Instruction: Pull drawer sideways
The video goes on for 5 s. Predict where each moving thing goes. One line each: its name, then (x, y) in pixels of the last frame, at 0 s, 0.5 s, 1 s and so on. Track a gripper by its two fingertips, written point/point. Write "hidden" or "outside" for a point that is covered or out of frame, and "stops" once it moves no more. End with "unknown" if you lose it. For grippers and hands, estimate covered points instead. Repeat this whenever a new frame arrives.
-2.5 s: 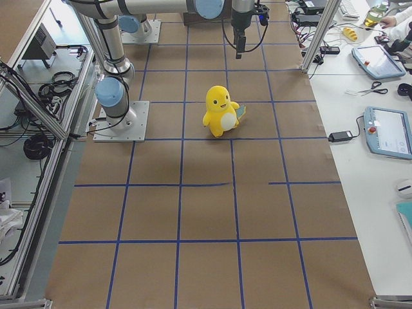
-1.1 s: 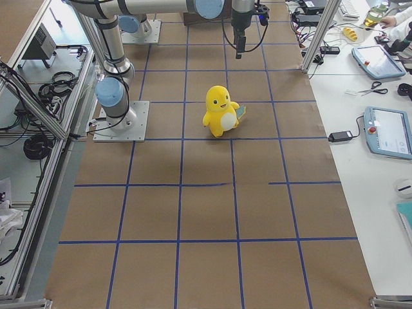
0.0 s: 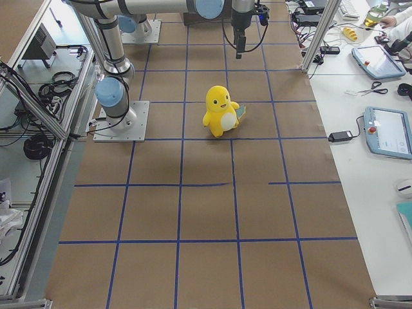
robot's left gripper: outside/(211, 6) outside/(209, 15) (210, 2)/(207, 16) outside/(208, 12) outside/(207, 6) outside/(205, 2) outside outside outside outside outside/(211, 2)

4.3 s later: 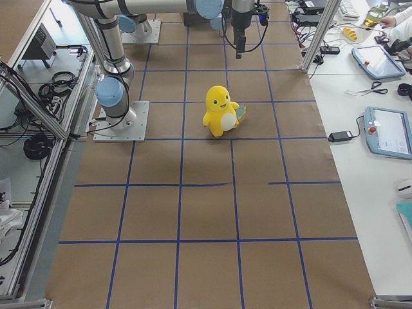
wooden drawer with white handle: hidden hidden (207, 6) (207, 8) (207, 9) (207, 11) (207, 12) stops
robot's left gripper: outside outside/(210, 1) outside/(212, 3) (215, 3)/(213, 6) (216, 5)/(214, 8) (217, 7)/(215, 10) (218, 7)/(216, 11) (220, 2)/(214, 16) (218, 2)/(213, 17) (215, 4)/(210, 19) (214, 7)/(210, 22)

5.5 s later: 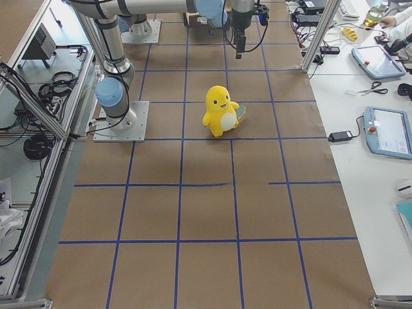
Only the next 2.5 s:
robot's left gripper: (212, 12)/(210, 27) (214, 7)/(211, 22) outside/(210, 9) outside outside outside

